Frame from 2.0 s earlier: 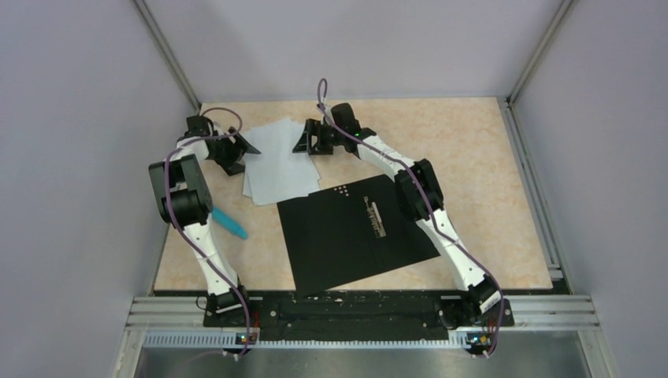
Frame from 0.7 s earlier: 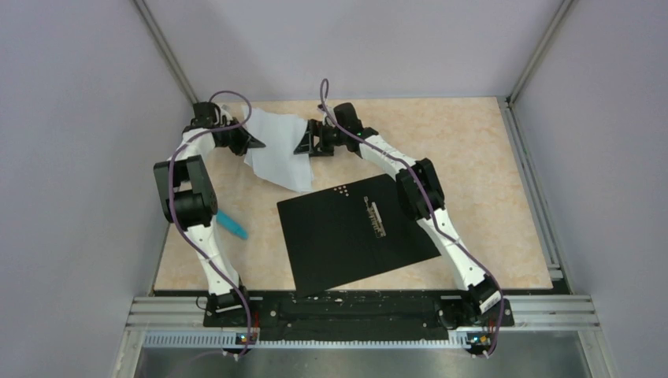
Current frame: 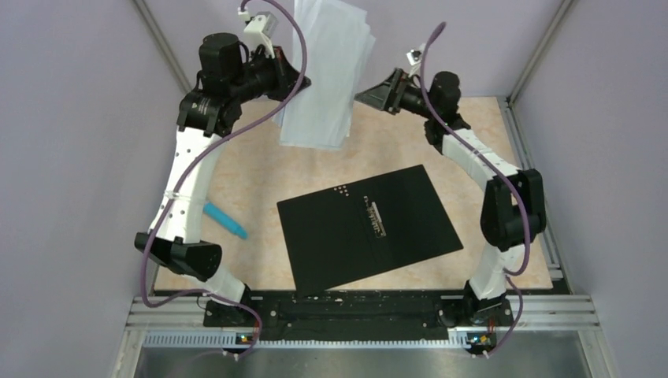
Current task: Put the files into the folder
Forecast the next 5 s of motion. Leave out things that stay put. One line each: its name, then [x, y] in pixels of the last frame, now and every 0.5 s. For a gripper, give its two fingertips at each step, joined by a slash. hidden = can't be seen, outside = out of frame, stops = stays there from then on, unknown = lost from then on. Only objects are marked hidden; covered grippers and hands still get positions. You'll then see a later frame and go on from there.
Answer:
stack of white paper sheets: [324, 71] [324, 73] [327, 78] [330, 83] [338, 92] [336, 115] [340, 135] [342, 129] [343, 133] [344, 136] [345, 141]
robot's left gripper: [309, 81]/[309, 81] [313, 88]/[313, 88] [310, 94]/[310, 94] [307, 103]/[307, 103] [306, 106]/[306, 106] [309, 128]/[318, 131] [313, 136]/[323, 139] [318, 133]/[330, 138] [315, 127]/[331, 134] [319, 130]/[335, 140] [317, 134]/[333, 144]
robot's right gripper: [353, 98]/[362, 100] [370, 102]/[369, 97] [371, 97]/[366, 86] [364, 99]/[357, 87] [361, 98]/[361, 95] [355, 110]/[356, 109] [354, 130]/[355, 129] [357, 123]/[357, 123] [355, 125]/[360, 121] [355, 144]/[364, 136] [354, 145]/[364, 136]

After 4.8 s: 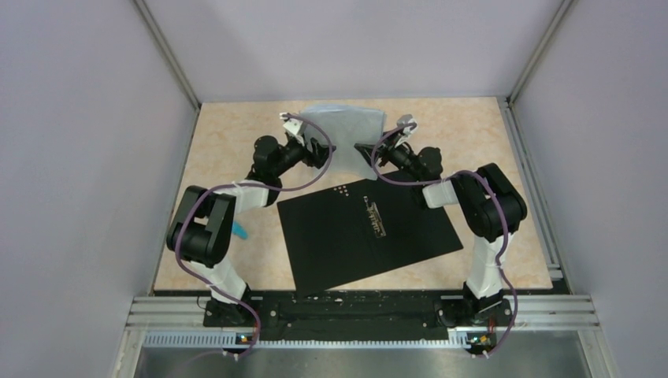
stack of white paper sheets: [345, 140] [345, 143] [346, 143] [346, 143] [345, 142] [343, 142] [345, 121] [349, 119] [351, 132] [349, 129] [347, 124]
robot's left gripper: [319, 135]/[335, 146] [317, 133]/[333, 144] [325, 132]/[340, 143] [324, 127]/[340, 138] [317, 126]/[333, 136] [320, 130]/[333, 139] [296, 105]/[313, 118] [286, 97]/[302, 122] [294, 107]/[307, 139] [311, 118]/[315, 135] [317, 127]/[317, 127]
robot's right gripper: [355, 144]/[365, 135] [352, 144]/[362, 134] [352, 145]/[362, 134] [350, 145]/[360, 134] [350, 144]/[359, 135] [353, 141]/[355, 140] [352, 127]/[353, 127] [365, 118]/[365, 118] [367, 128]/[367, 128] [368, 127]/[368, 126] [362, 122]/[363, 119]

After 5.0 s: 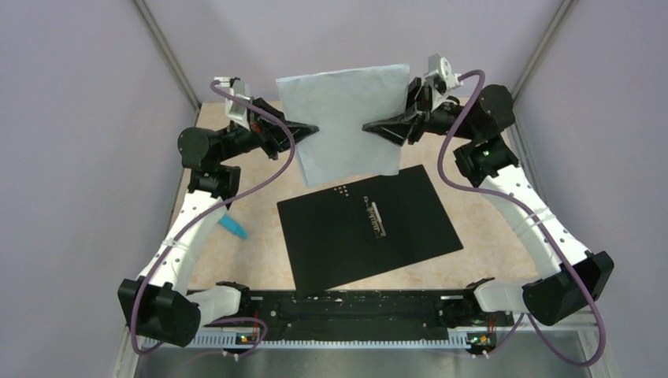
stack of white paper sheets: [347, 124] [347, 98] [350, 104] [380, 151] [415, 208] [408, 208] [403, 210] [389, 215] stops
black folder with metal clip: [365, 227] [365, 227] [365, 227] [365, 227] [365, 227] [365, 227] [365, 227] [355, 225] [350, 224] stops
robot's left gripper: [317, 125]/[317, 125] [318, 97]/[318, 97] [319, 98]/[319, 98] [375, 162]/[375, 162] [394, 199]/[394, 199] [365, 204]/[377, 201] [355, 207]/[355, 207] [359, 190]/[359, 190] [350, 189]/[350, 189] [341, 207]/[341, 207] [345, 208]/[345, 208]
robot's right gripper: [363, 125]/[364, 112] [370, 116]/[368, 101] [367, 103]/[367, 103] [403, 167]/[404, 167] [429, 196]/[429, 196] [424, 197]/[425, 197] [418, 202]/[419, 202] [405, 209]/[405, 209] stops

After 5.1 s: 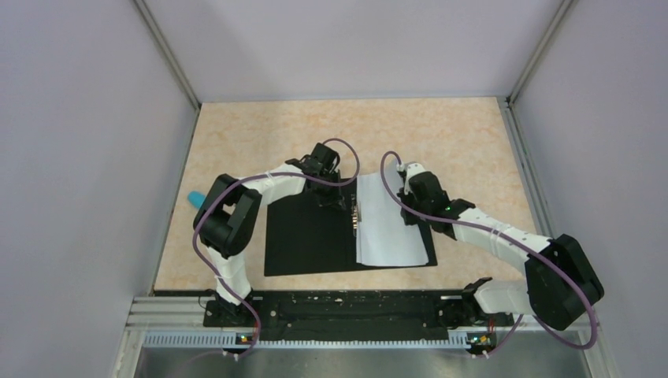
robot's left gripper: [345, 208]/[345, 208] [345, 209]/[345, 209] [347, 213]/[349, 213] [351, 226]/[355, 226] [353, 232]/[358, 232] [353, 238]/[353, 238] stops
robot's right gripper: [402, 212]/[402, 212] [402, 213]/[403, 213] [398, 215]/[411, 211] [403, 217]/[424, 214] stops

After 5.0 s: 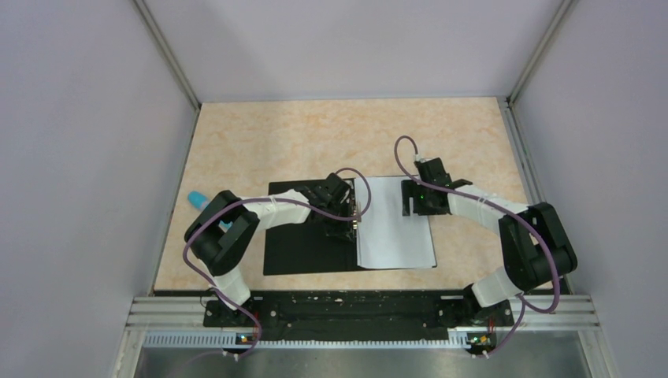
stack of white paper sheets: [394, 222] [394, 222] [394, 222] [394, 222] [394, 222] [395, 222] [407, 214] stops
black folder with metal clip: [349, 223] [349, 223] [349, 223] [349, 223] [349, 223] [350, 223] [364, 217] stops
robot's left gripper: [353, 239]/[353, 239] [347, 234]/[347, 234] [304, 232]/[305, 231] [295, 230]/[296, 229] [296, 231]/[297, 231] [296, 232]/[297, 232] [299, 233]/[300, 233] [302, 235]/[302, 235] [301, 231]/[301, 231] stops
robot's right gripper: [404, 212]/[427, 211] [408, 211]/[432, 211] [369, 205]/[387, 203] [355, 209]/[365, 209] [355, 208]/[362, 208] [358, 214]/[362, 214] [370, 209]/[373, 209] [372, 208]/[375, 208] [370, 204]/[377, 203] [372, 207]/[377, 206] [375, 208]/[377, 208]

